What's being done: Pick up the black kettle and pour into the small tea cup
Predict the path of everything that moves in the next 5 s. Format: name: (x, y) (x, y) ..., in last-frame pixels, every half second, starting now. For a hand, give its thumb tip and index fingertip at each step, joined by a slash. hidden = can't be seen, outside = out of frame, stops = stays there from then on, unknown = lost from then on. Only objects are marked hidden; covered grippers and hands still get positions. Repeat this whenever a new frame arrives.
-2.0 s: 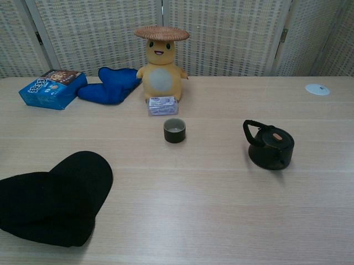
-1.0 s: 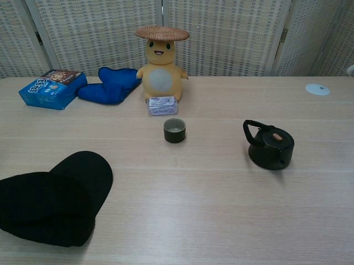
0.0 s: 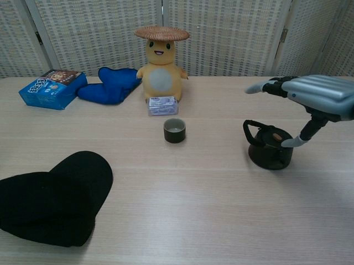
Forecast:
black kettle: (270, 146) (270, 146) (266, 142) (266, 138) (265, 136) (266, 137) (267, 137) (270, 139) (274, 141) (272, 140) (265, 136)
five-fingered robot hand: (282, 145)/(246, 92) (259, 147)/(226, 98) (244, 139)/(217, 93) (235, 124)/(216, 84) (233, 112)/(216, 82) (237, 110)/(219, 86) (243, 111)/(223, 89) (261, 106)/(236, 81) (298, 140)/(266, 104) (307, 142)/(271, 95) (296, 139)/(263, 94)

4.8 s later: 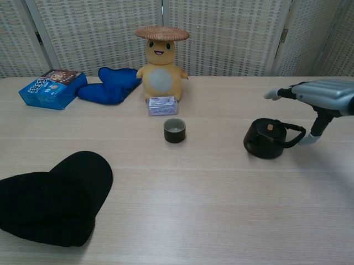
black kettle: (269, 138) (259, 132) (254, 129) (254, 129) (254, 129) (254, 129) (254, 129) (254, 129) (255, 130) (256, 131) (257, 132)
five-fingered robot hand: (299, 143)/(265, 97) (292, 133)/(260, 89) (299, 126)/(266, 83) (312, 127)/(277, 87) (304, 135)/(272, 100) (281, 135)/(269, 113) (265, 136)/(267, 120) (263, 141)/(265, 125) (261, 146)/(263, 131) (263, 153)/(267, 138) (267, 161)/(273, 146)

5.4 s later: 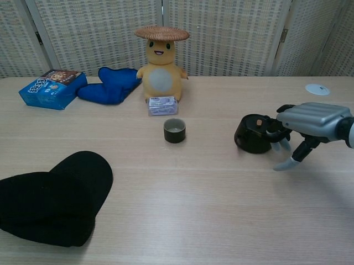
black kettle: (258, 134) (263, 136) (272, 140) (270, 131) (269, 128) (257, 119) (236, 110) (218, 102) (206, 100) (198, 99) (195, 98)
five-fingered robot hand: (274, 168)/(278, 150) (270, 158)/(291, 138) (261, 137)/(288, 115) (257, 126)/(288, 105) (255, 107)/(285, 101) (240, 98)/(267, 91) (217, 89)/(241, 82) (196, 86)/(218, 77) (181, 88)/(200, 78) (173, 91)/(190, 80) (169, 93)/(184, 82)

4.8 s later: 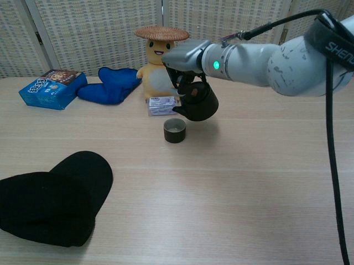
black kettle: (196, 98) (193, 98) (193, 99) (195, 98) (196, 97) (196, 97) (196, 98) (195, 99) (194, 99) (191, 101) (223, 97)
five-fingered robot hand: (170, 91)/(186, 80) (167, 96)/(182, 84) (166, 99)/(180, 86) (167, 99)/(180, 86) (167, 99)/(180, 86) (167, 100)/(180, 87) (167, 100)/(180, 87) (166, 102)/(179, 89) (166, 101)/(179, 88) (162, 98)/(178, 86) (198, 87)/(218, 77)

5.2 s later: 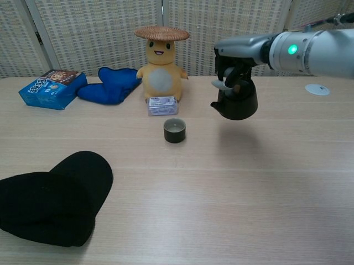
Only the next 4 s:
black kettle: (236, 95) (258, 115) (265, 126) (262, 129) (259, 131) (258, 134) (260, 137) stops
five-fingered robot hand: (212, 83)/(235, 73) (239, 100)/(264, 91) (249, 118)/(274, 102) (248, 128)/(273, 107) (247, 131)/(271, 109) (248, 133)/(271, 111) (252, 139)/(271, 116) (255, 138)/(253, 118) (273, 118)/(258, 76)

